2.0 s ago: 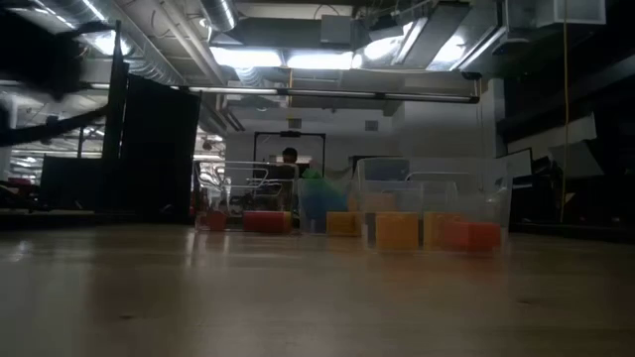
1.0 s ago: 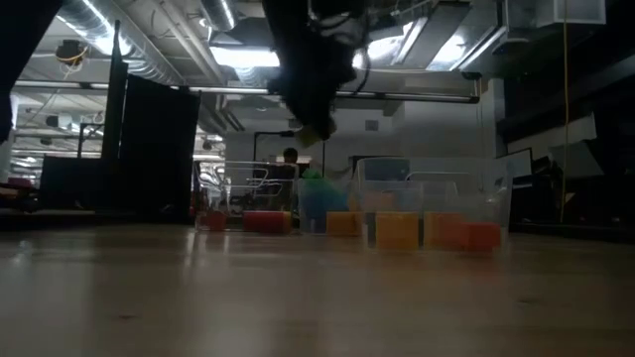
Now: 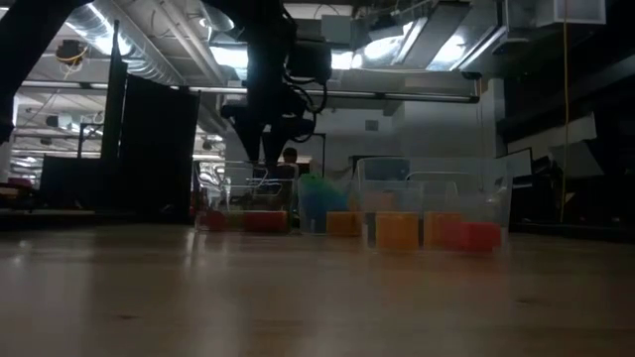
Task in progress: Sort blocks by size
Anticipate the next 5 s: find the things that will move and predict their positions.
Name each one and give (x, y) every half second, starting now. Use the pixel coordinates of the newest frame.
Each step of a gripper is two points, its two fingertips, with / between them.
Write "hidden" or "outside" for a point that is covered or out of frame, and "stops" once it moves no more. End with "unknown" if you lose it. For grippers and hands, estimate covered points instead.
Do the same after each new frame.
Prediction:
robot's left gripper: (256, 163)/(270, 169) (262, 160)/(275, 166) (266, 159)/(278, 164) (267, 159)/(279, 164) (272, 153)/(284, 158) (298, 94)/(310, 97) outside outside outside outside outside
robot's right gripper: outside outside outside outside outside outside outside outside outside outside outside/(594, 183)

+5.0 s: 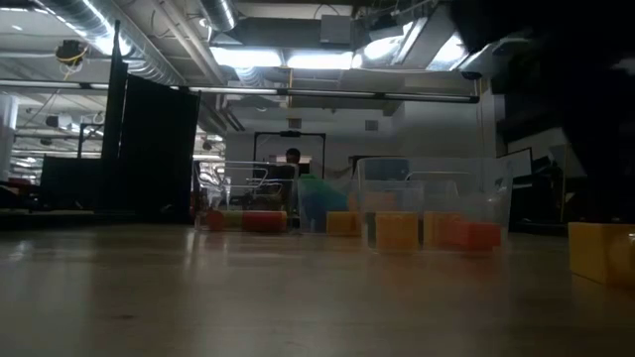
large yellow block: (609, 254) (609, 254) (609, 254) (609, 254) (609, 254) (609, 254) (612, 255) (616, 230) (584, 56) (480, 69) (360, 138)
robot's left gripper: outside outside outside outside outside outside outside outside (162, 17)/outside (229, 75)/(240, 56) (222, 73)/(233, 51)
robot's right gripper: outside/(594, 183) outside/(590, 183) outside outside/(600, 212) outside/(631, 242) outside/(629, 250) outside/(625, 266) outside outside (437, 18)/(436, 20) (338, 124)/(338, 124)

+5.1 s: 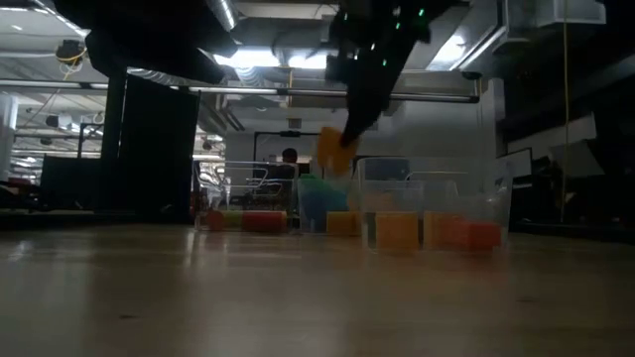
large yellow block: (336, 152) (340, 178) (344, 204) stops
robot's left gripper: (222, 74)/(233, 51) (256, 92)/(272, 82) (290, 30)/(299, 17) (258, 24)/(262, 10) (217, 70)/(219, 54) (192, 93)/(189, 75) (188, 99)/(184, 81) (182, 128)/(179, 112) (173, 155)/(170, 144) (173, 155)/(170, 144) (174, 142)/(171, 130)
robot's right gripper: (340, 143)/(340, 143) (348, 162)/(348, 161) (347, 104)/(347, 106) (403, 63)/(399, 68) (497, 24)/(493, 33) (542, 32)/(536, 43) (503, 52)/(497, 63) (486, 107)/(482, 115) (482, 118)/(480, 124) (483, 116)/(480, 123) (493, 100)/(487, 107)

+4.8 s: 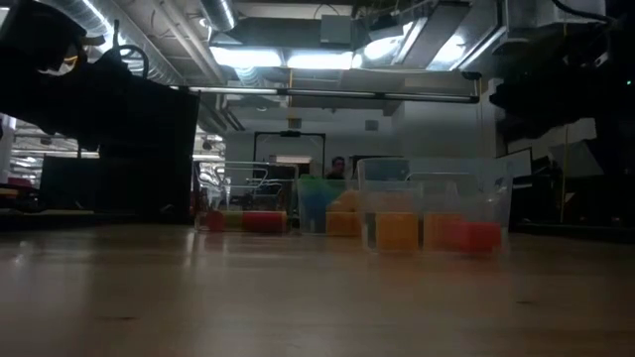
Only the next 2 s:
robot's left gripper: (173, 154)/(170, 144) (174, 109)/(170, 93) (172, 96)/(167, 78) stops

